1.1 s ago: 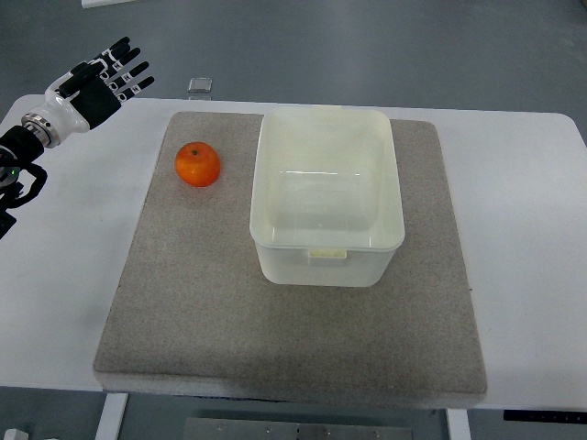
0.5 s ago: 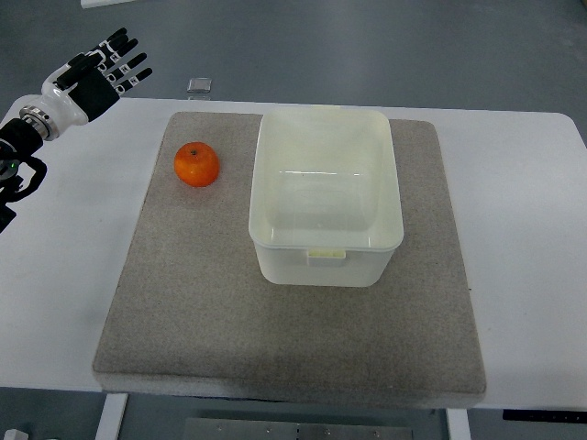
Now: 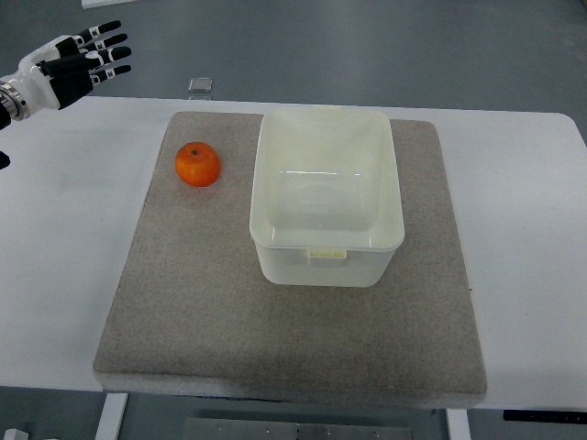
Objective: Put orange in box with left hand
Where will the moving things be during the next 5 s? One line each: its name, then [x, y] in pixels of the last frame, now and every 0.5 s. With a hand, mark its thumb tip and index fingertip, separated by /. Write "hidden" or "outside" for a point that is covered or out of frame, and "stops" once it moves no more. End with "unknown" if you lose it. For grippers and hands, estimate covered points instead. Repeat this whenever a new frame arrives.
orange: [197, 164] [197, 164] [197, 164] [197, 164] [197, 164] [199, 138] [226, 92] [303, 141] [326, 186] [306, 230] [288, 252]
left robot hand: [129, 51]/[119, 24] [162, 106]/[163, 45] [171, 146]/[192, 86] [180, 178]/[214, 121] [189, 195]/[226, 150] [193, 167]/[223, 133] [219, 126]/[257, 88] [291, 174]/[336, 140] [313, 206]/[362, 172] [301, 191]/[360, 128] [282, 123]/[313, 37]

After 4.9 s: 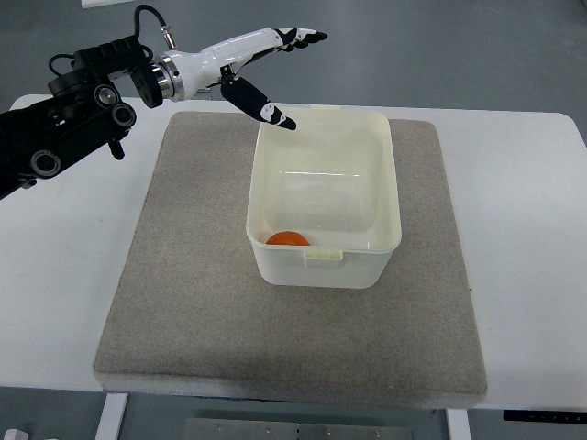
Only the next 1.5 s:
left robot hand: [294, 127]/[326, 36] [244, 108]/[274, 39] [194, 89]/[223, 42] [144, 71]/[172, 46]

